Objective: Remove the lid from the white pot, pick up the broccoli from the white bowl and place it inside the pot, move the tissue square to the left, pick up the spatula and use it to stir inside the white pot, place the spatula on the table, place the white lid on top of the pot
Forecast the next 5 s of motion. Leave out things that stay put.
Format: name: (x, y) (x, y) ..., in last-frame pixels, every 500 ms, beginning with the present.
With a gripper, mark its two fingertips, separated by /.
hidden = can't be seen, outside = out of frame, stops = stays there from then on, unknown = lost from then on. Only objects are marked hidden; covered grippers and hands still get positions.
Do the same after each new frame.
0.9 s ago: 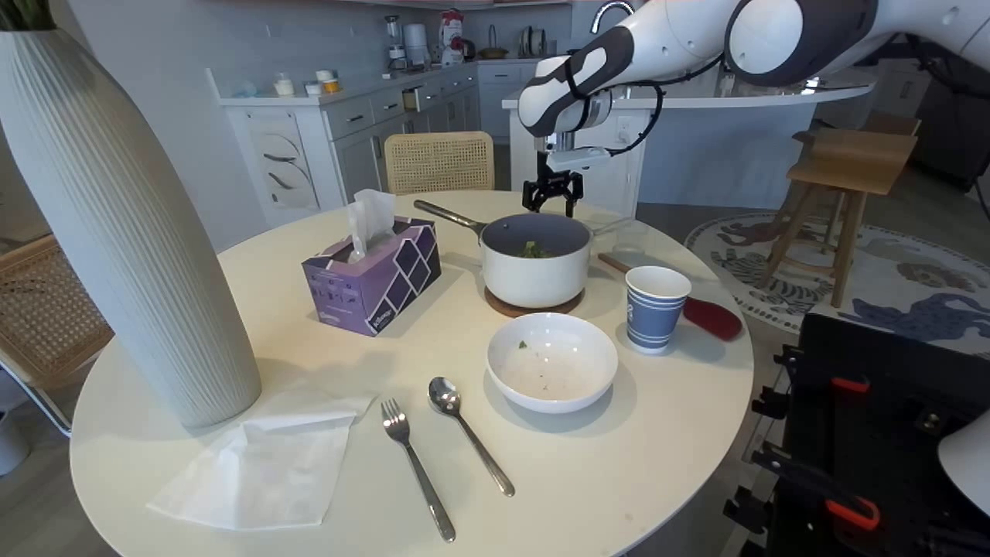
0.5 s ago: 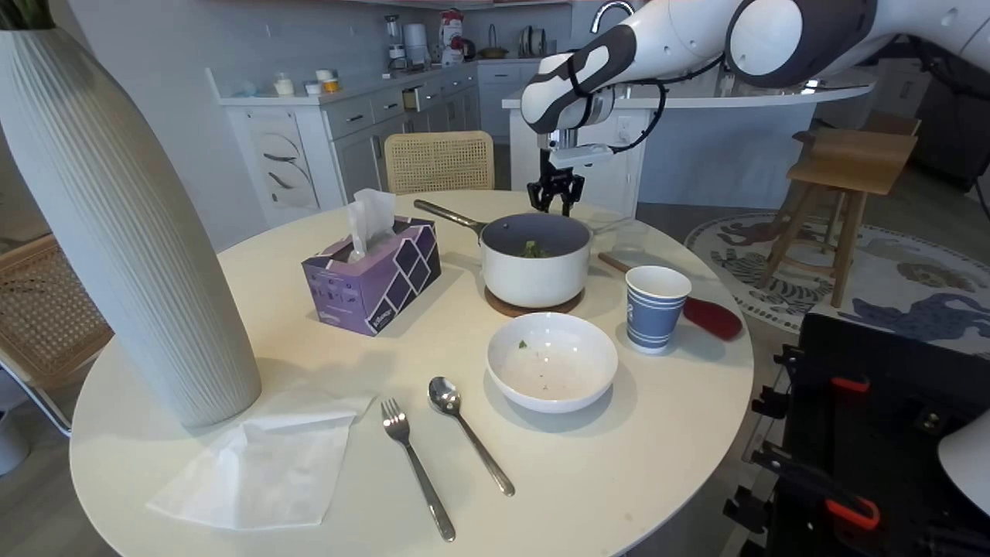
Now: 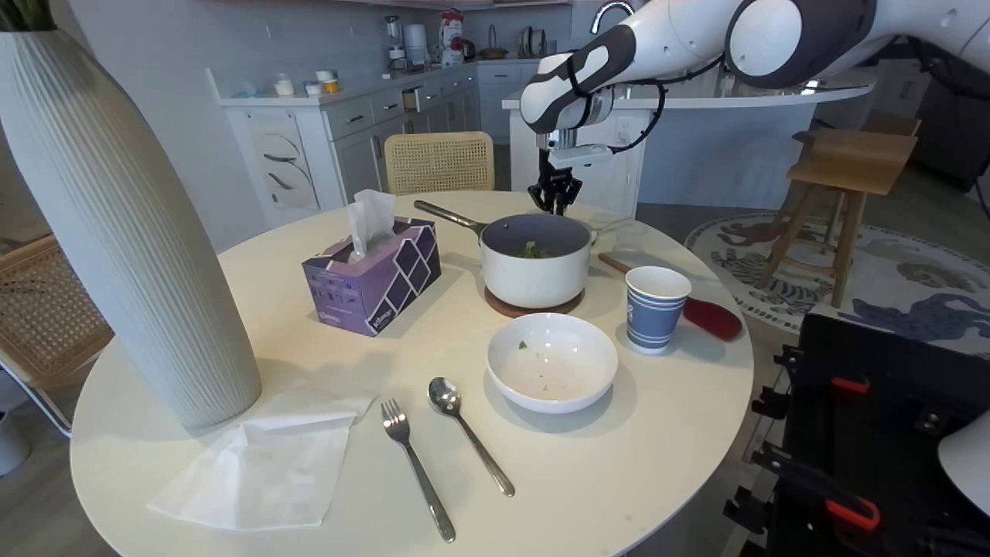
white pot lid: hidden hidden hidden (542, 193) (536, 176) (533, 173) (537, 185) (541, 197) (543, 208) (543, 218) (540, 222)
gripper: (559, 221)/(551, 223) (558, 219)/(550, 221) (551, 198)/(543, 200) (545, 182)/(537, 183) (541, 160)/(533, 162) (534, 160)/(525, 162) (528, 176)/(520, 179) (538, 188)/(530, 191) (545, 192)/(537, 195) (547, 203)/(538, 206) (546, 208)/(537, 212)

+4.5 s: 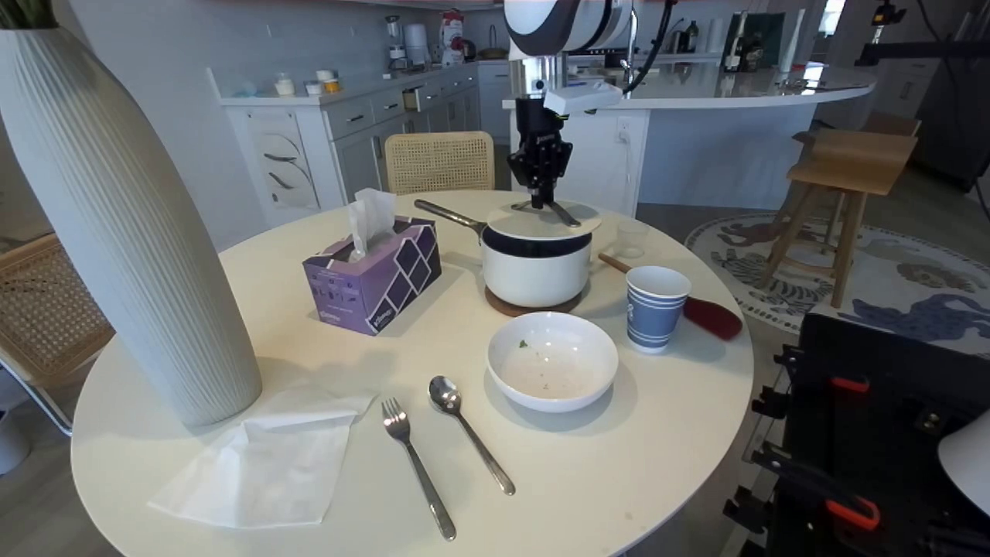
white pot lid: (543, 218) (540, 222) (536, 226) (535, 230) (533, 231) (530, 231) (529, 232) (526, 230) (527, 229) (530, 230) (535, 233)
gripper: (547, 203)/(538, 207) (545, 208)/(537, 212) (540, 210)/(532, 214) (539, 215)/(531, 218) (536, 214)/(529, 218) (533, 215)/(526, 219) (532, 216)/(525, 219) (530, 215)/(522, 219) (530, 214)/(522, 217) (532, 215)/(524, 219) (539, 218)/(531, 221)

